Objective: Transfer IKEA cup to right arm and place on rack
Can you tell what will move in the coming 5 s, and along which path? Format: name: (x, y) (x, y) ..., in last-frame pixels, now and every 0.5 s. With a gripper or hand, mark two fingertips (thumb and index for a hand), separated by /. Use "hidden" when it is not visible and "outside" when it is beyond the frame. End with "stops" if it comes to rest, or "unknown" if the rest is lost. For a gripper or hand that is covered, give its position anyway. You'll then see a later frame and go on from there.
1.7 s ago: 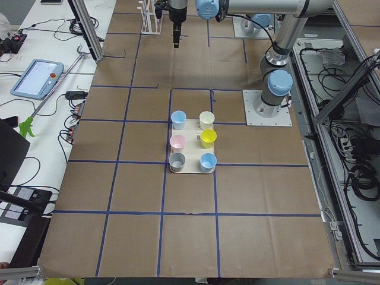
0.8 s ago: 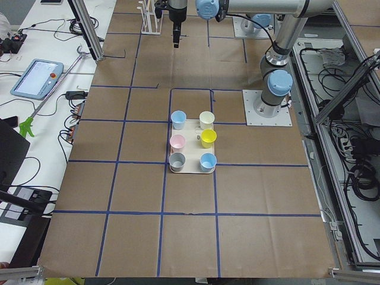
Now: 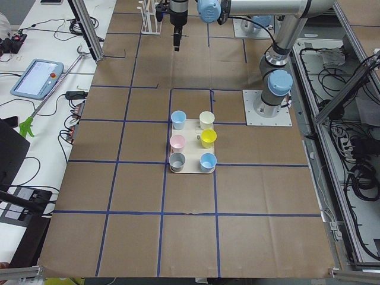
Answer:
light blue cup: (179, 120) (179, 120) (179, 120) (179, 120) (179, 120) (179, 120) (179, 120) (178, 119) (177, 115) (175, 103) (168, 87)
human hand: outside outside outside outside outside outside outside outside outside (20, 23)/(23, 18) (37, 20)/(42, 14)
robot's left gripper: (177, 51)/(179, 40) (177, 70)/(179, 57) (180, 92)/(181, 78) (180, 105)/(180, 91) (181, 115)/(181, 102) (183, 120)/(183, 107) (182, 121)/(182, 109) (180, 115)/(180, 112) (178, 108)/(178, 108) (178, 95)/(178, 95) (171, 83)/(171, 83)
robot's right gripper: outside outside outside outside outside outside/(177, 0) outside/(173, 5) outside/(180, 11) stops

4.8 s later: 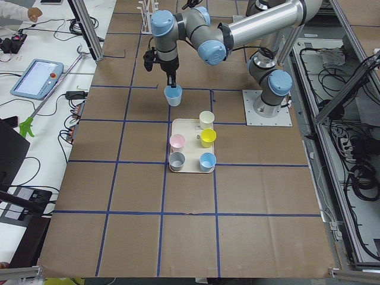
light blue cup: (173, 96) (160, 74) (147, 53) (134, 32) (140, 26) (148, 23) (155, 19) (159, 18) stops
robot's left gripper: (174, 88)/(174, 87) (158, 73)/(158, 73) (139, 48)/(139, 48) (140, 27)/(140, 27) (146, 26)/(146, 26) (156, 19)/(156, 19) (166, 18)/(166, 18) stops
robot's right gripper: outside/(183, 9) outside/(182, 10) outside/(182, 10) outside/(182, 10) outside/(182, 10) (174, 1)/(182, 14) (172, 5)/(180, 18) (168, 6)/(175, 19) (164, 8)/(172, 21) (159, 9)/(167, 22) (157, 11)/(165, 24)

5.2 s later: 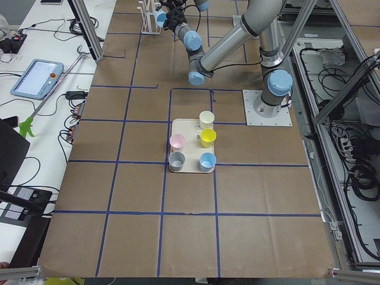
light blue cup: (161, 18) (161, 18) (161, 18) (161, 18) (160, 16) (156, 9) (152, 4) hidden hidden (134, 1) (135, 2)
robot's left gripper: (168, 16)/(168, 16) (168, 16)/(168, 16) (167, 16)/(168, 15) (163, 18)/(172, 12) (159, 23)/(172, 13) (152, 27)/(165, 17) (138, 43)/(147, 29) (147, 60)/(150, 46) (163, 57)/(163, 43) (176, 49)/(176, 37) (182, 57)/(183, 45)
robot's right gripper: (157, 12)/(165, 25) (157, 15)/(163, 24) (157, 14)/(163, 24) (157, 14)/(163, 24) (157, 14)/(163, 23) (154, 7)/(159, 17) outside/(152, 5) outside outside outside (134, 2)/outside

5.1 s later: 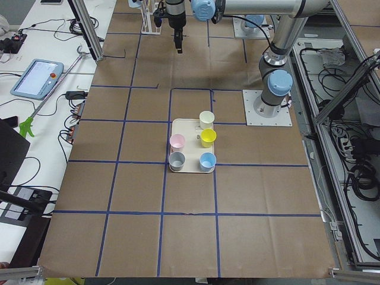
light blue cup: (135, 2) (137, 8) (140, 14) stops
cream cup: (207, 120) (207, 120) (207, 120) (207, 120) (207, 120) (207, 120) (207, 121) (199, 116) (183, 101) (152, 75) (139, 48)
robot's left gripper: (184, 61)/(185, 49) (197, 88)/(196, 75) (202, 104)/(202, 90) (205, 111)/(205, 98) (208, 119)/(208, 106) (210, 122)/(210, 110) (208, 119)/(208, 115) (201, 113)/(201, 113) (185, 94)/(185, 93) (157, 71)/(158, 71) (140, 45)/(140, 44)
robot's right gripper: (134, 3)/outside (136, 6)/(136, 2) (136, 6)/(136, 1) outside outside outside outside outside stops

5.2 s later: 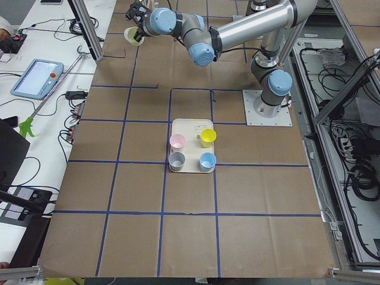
cream cup: (134, 36) (143, 25) (153, 21) (162, 21) (164, 18) stops
robot's left gripper: (140, 32)/(140, 32) (150, 19)/(151, 19) (165, 21)/(165, 21) (170, 22)/(170, 22) (172, 19)/(172, 19) stops
robot's right gripper: outside outside/(154, 1) outside/(156, 2) outside/(157, 6) outside/(158, 8) outside/(163, 13) (158, 6)/(165, 18) (158, 7)/(165, 19) (159, 8)/(166, 20) (160, 11)/(168, 23) (160, 11)/(168, 23)

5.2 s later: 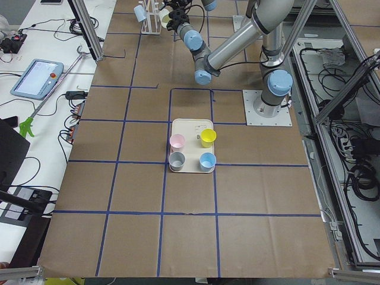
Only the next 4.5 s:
cream cup: (166, 18) (166, 18) (166, 18) (166, 18) (166, 18) (164, 16) (162, 13) (161, 11) hidden hidden
robot's left gripper: (173, 18)/(173, 17) (173, 18)/(173, 17) (173, 17)/(173, 17) (173, 17)/(173, 17) (170, 16)/(173, 15) (167, 17)/(175, 12) (159, 23)/(173, 15) (151, 29)/(165, 20) (132, 30)/(144, 19) (126, 44)/(134, 31)
robot's right gripper: (160, 11)/(168, 23) (159, 11)/(166, 23) (158, 12)/(165, 24) (158, 15)/(164, 23) (158, 15)/(164, 23) (158, 14)/(164, 23) (157, 13)/(163, 22) (151, 3)/(156, 11) outside outside

